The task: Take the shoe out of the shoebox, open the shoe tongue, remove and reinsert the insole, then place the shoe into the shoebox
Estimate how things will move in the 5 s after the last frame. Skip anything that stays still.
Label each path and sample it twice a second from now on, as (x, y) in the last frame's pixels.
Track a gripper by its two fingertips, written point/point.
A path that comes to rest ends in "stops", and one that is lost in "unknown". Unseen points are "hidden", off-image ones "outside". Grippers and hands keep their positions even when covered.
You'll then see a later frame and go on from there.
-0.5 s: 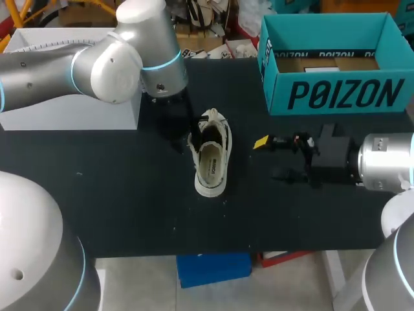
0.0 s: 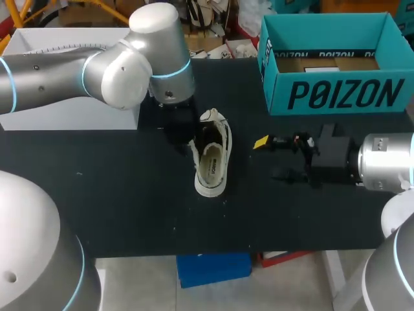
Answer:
cream canvas sneaker: (211, 153) (211, 150) (211, 148) (210, 133) (206, 101) (173, 70) (118, 59) (96, 51) (82, 41) (67, 33) (63, 33)
robot's left gripper: (201, 155)/(189, 156) (202, 156)/(193, 156) (201, 156)/(199, 156) (202, 137)/(201, 137) (195, 104)/(194, 104) (162, 70)/(161, 71) (103, 65)/(102, 65) (92, 70)/(91, 71) (85, 58)/(84, 59) (66, 43)/(66, 44) (66, 39)/(66, 40)

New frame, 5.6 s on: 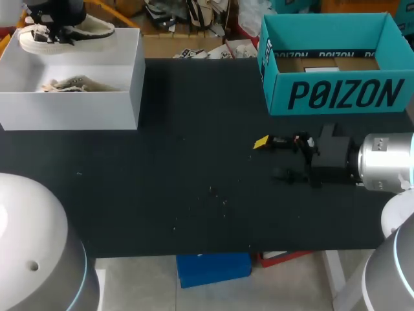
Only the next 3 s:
cream canvas sneaker: (67, 36) (71, 45) (72, 55) (74, 63) (75, 72) (76, 77) (76, 77)
robot's left gripper: (72, 42)/(72, 43) (76, 52)/(76, 53) (76, 62)/(76, 63) (78, 70)/(78, 70) (79, 70)/(77, 77) (79, 62)/(77, 69) (77, 51)/(75, 60)

